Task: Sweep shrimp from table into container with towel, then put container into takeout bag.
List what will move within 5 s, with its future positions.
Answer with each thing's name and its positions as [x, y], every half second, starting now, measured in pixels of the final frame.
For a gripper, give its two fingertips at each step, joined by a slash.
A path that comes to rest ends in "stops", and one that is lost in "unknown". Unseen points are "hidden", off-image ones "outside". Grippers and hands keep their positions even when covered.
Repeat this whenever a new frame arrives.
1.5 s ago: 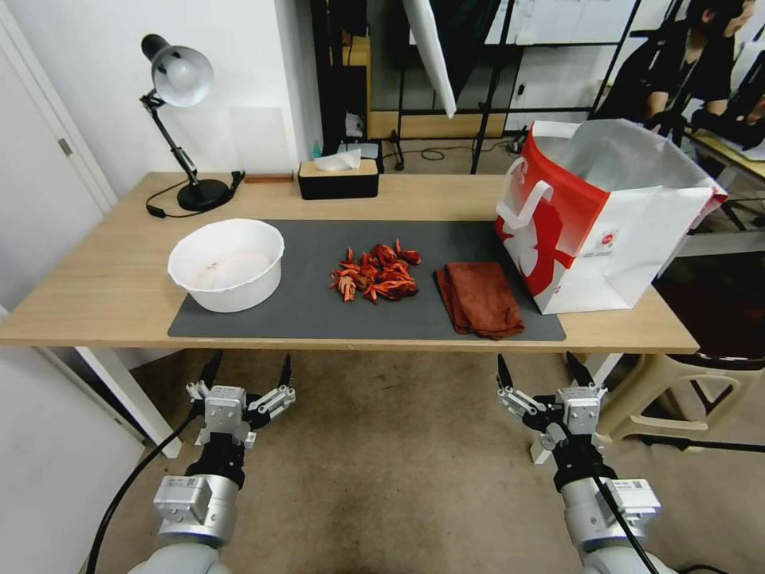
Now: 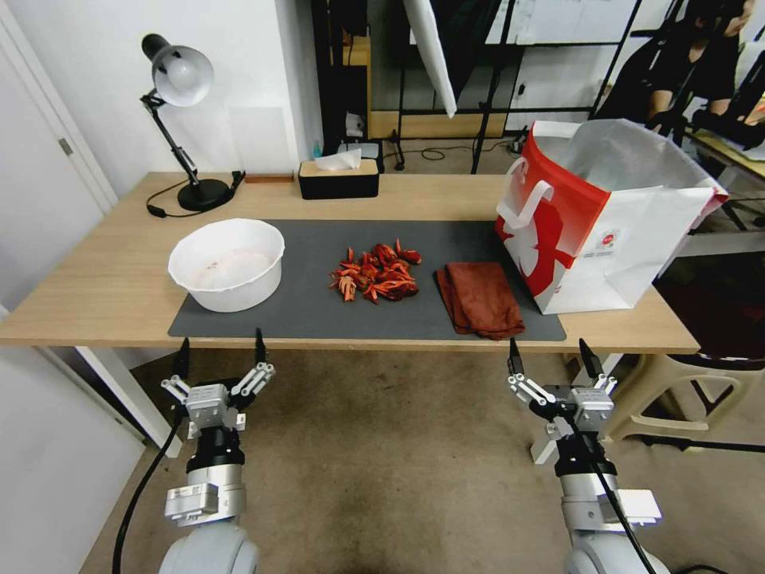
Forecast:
robot's left gripper: [184, 342]/[253, 330] [161, 342]/[233, 327] [163, 336]/[234, 323] [153, 292]/[223, 285] [171, 258]/[234, 262] [202, 244]/[256, 255] [197, 232]/[245, 264] [211, 250]/[247, 290] [217, 250]/[242, 298] [223, 250]/[237, 302] [234, 249]/[238, 301]
robot's right gripper: [584, 340]/[517, 339] [605, 330]/[538, 324] [601, 331]/[534, 325] [596, 332]/[531, 327] [596, 329]/[531, 323] [596, 327]/[532, 320] [588, 325]/[525, 318] [582, 324]/[521, 317] stops

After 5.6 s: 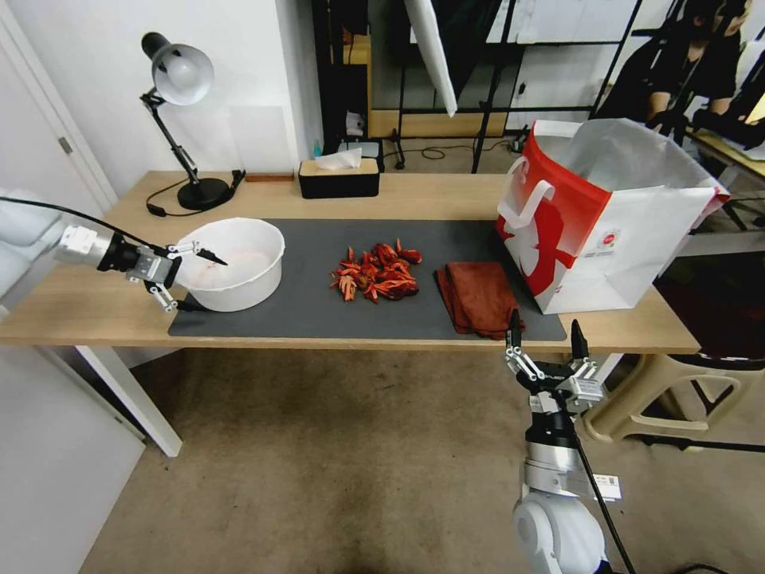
white plastic container: [227, 264] [227, 264] [227, 264] [227, 264] [226, 265] [246, 270] [281, 277] [315, 284] [335, 312] [332, 353] [320, 393]
robot's left gripper: [225, 263]/[212, 309] [221, 274]/[196, 315] [211, 281]/[183, 314] [200, 281]/[173, 311] [202, 294]/[191, 305] [194, 296]/[194, 296] [227, 284]/[227, 284] [270, 311]/[270, 311] [292, 358]/[291, 358] [270, 409]/[270, 409] [267, 420]/[267, 420]
robot's right gripper: [578, 323]/[520, 313] [577, 322]/[519, 312] [579, 323]/[520, 313] [578, 320]/[520, 311] [578, 321]/[520, 312] [579, 320]/[521, 310] [581, 319]/[522, 310] [577, 320]/[518, 311] [574, 323]/[515, 314] [568, 320]/[509, 311] [564, 319]/[505, 310]

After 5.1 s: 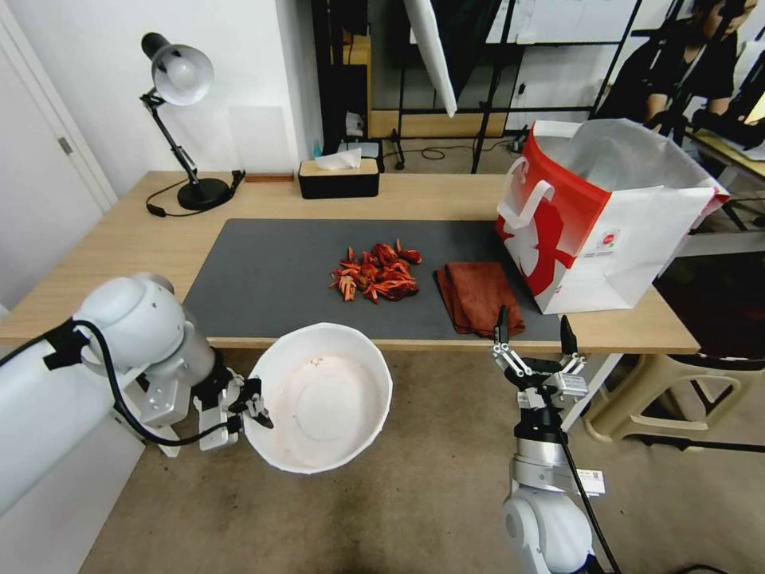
white plastic container: [318, 398] [331, 417] [343, 430] [349, 430] [355, 419] [366, 414] [377, 409] [392, 404] [408, 401] [406, 401] [404, 405]
robot's left gripper: [268, 423]/[268, 423] [282, 438]/[282, 438] [294, 449]/[293, 449] [301, 453]/[301, 453] [309, 439]/[309, 439] [324, 432]/[324, 432] [337, 425]/[337, 425] [339, 425]/[339, 425] [364, 415]/[364, 415] [357, 417]/[357, 417] [356, 422]/[356, 422]
robot's right gripper: [564, 318]/[506, 309] [571, 319]/[512, 310] [579, 320]/[520, 310] [588, 319]/[529, 309] [590, 318]/[530, 308] [586, 316]/[528, 306] [572, 296]/[515, 288] [555, 276]/[501, 269] [565, 278]/[514, 267] [540, 266]/[489, 259] [531, 264]/[480, 259]

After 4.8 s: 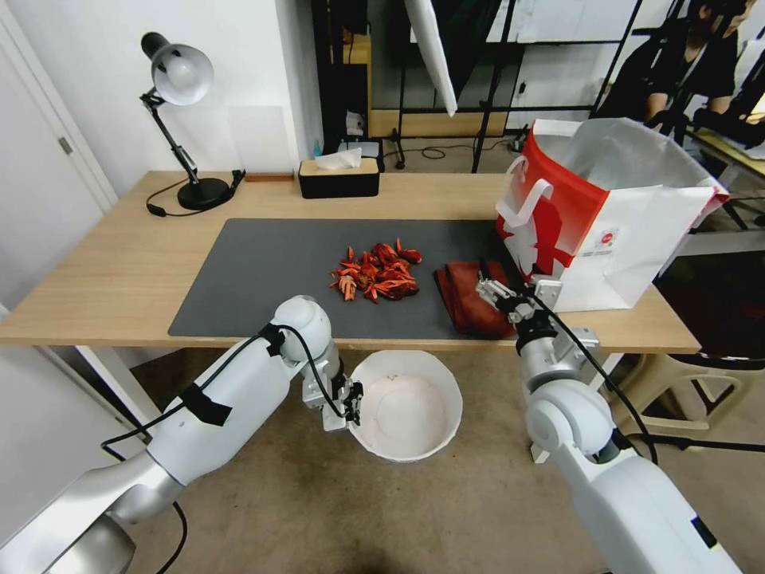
white plastic container: [404, 405] [404, 405] [401, 405] [400, 405] [399, 406] [400, 407] [400, 407] [396, 406] [389, 404] [380, 400] [363, 393]
reddish-brown towel: [479, 299] [479, 299] [479, 299] [479, 299] [479, 298] [478, 296] [478, 287] [478, 262] [471, 223] [459, 198] [445, 194]
robot's left gripper: [356, 421]/[356, 421] [357, 423]/[357, 423] [355, 424]/[354, 424] [353, 424]/[353, 424] [353, 425]/[353, 425] [353, 426]/[353, 426] [355, 425]/[355, 425] [350, 426]/[350, 426] [343, 426]/[343, 426] [337, 416]/[337, 417] [317, 413]/[317, 413]
robot's right gripper: [533, 265]/[482, 259] [520, 275]/[471, 271] [513, 287]/[466, 283] [503, 293]/[457, 289] [502, 297]/[456, 294] [494, 296]/[468, 295] [485, 294]/[481, 294] [490, 262]/[486, 262] [480, 215]/[477, 215] [481, 193]/[477, 193] [456, 189]/[453, 189]

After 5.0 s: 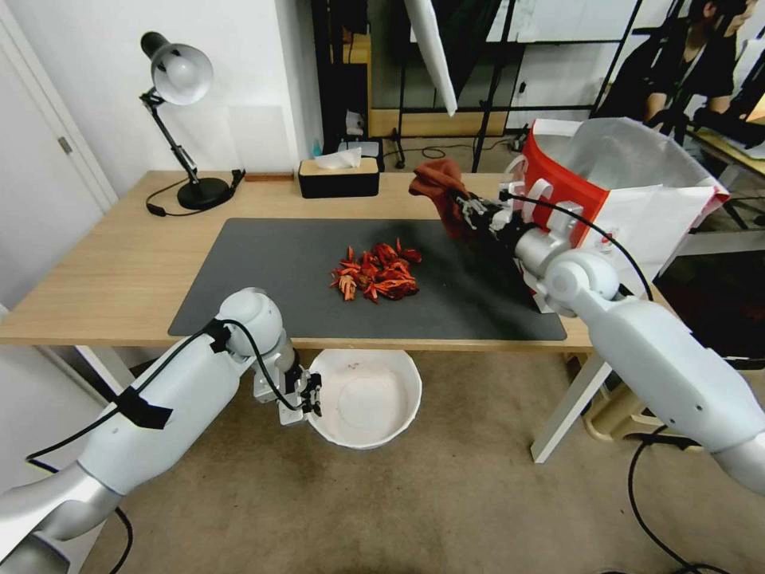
reddish-brown towel: [445, 194] [429, 191] [422, 206] [416, 223] [414, 236] [412, 246] [410, 252] [406, 258] [398, 266] [392, 275] [389, 284]
cluster of red shrimp: [387, 275] [387, 275] [387, 275] [387, 275] [387, 275] [387, 276] [387, 279] [387, 285] [383, 294] [380, 306] [376, 320]
robot's right gripper: [456, 189]/[453, 189] [441, 180]/[438, 180] [433, 201]/[430, 202] [425, 216]/[423, 216] [426, 232]/[423, 233] [422, 244]/[420, 245] [418, 254]/[416, 255] [417, 264]/[414, 265] [409, 270]/[406, 271] [401, 281]/[399, 282] [401, 290]/[399, 291]

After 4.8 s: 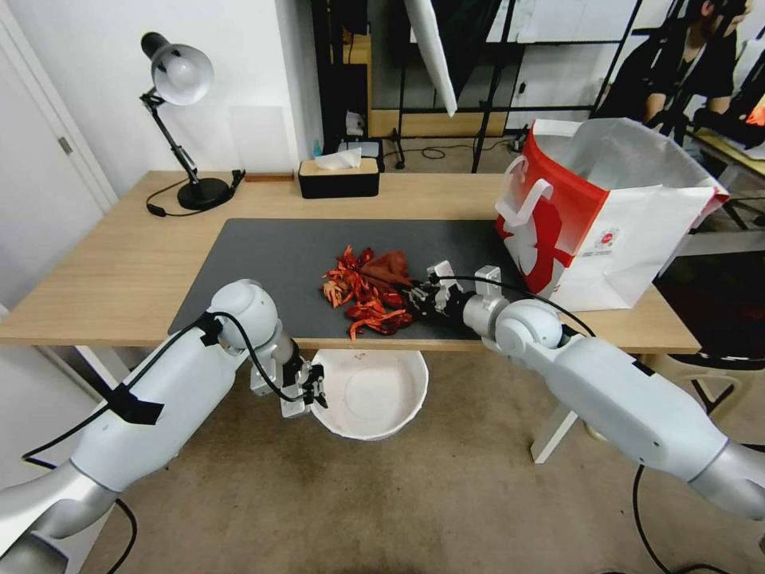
white plastic container: [368, 386] [368, 384] [367, 381] [364, 379] [362, 380] [354, 381] [346, 382] [339, 383] [333, 381] [326, 381] [322, 382]
reddish-brown towel: [391, 280] [386, 290] [380, 302] [374, 318] [375, 326] [374, 289] [374, 251] [372, 213] [372, 215] [371, 219] [368, 231]
cluster of red shrimp: [378, 313] [372, 331] [366, 350] [357, 379] [356, 402] [348, 403] [341, 404] [335, 404] [328, 403] [322, 402] [319, 403]
robot's left gripper: [324, 405]/[323, 405] [325, 399]/[325, 399] [323, 399]/[323, 400] [321, 397]/[321, 397] [321, 400]/[321, 400] [316, 405]/[315, 406] [311, 407]/[311, 407] [297, 404]/[297, 404] [291, 402]/[291, 402] [285, 402]/[284, 402] [281, 405]/[281, 405]
robot's right gripper: [401, 286]/[399, 288] [399, 296]/[396, 298] [391, 304]/[388, 306] [385, 317]/[383, 319] [385, 334]/[383, 337] [381, 330]/[379, 332] [385, 257]/[383, 259] [384, 209]/[382, 210] [378, 202]/[375, 202] [384, 214]/[381, 214] [373, 224]/[370, 224]

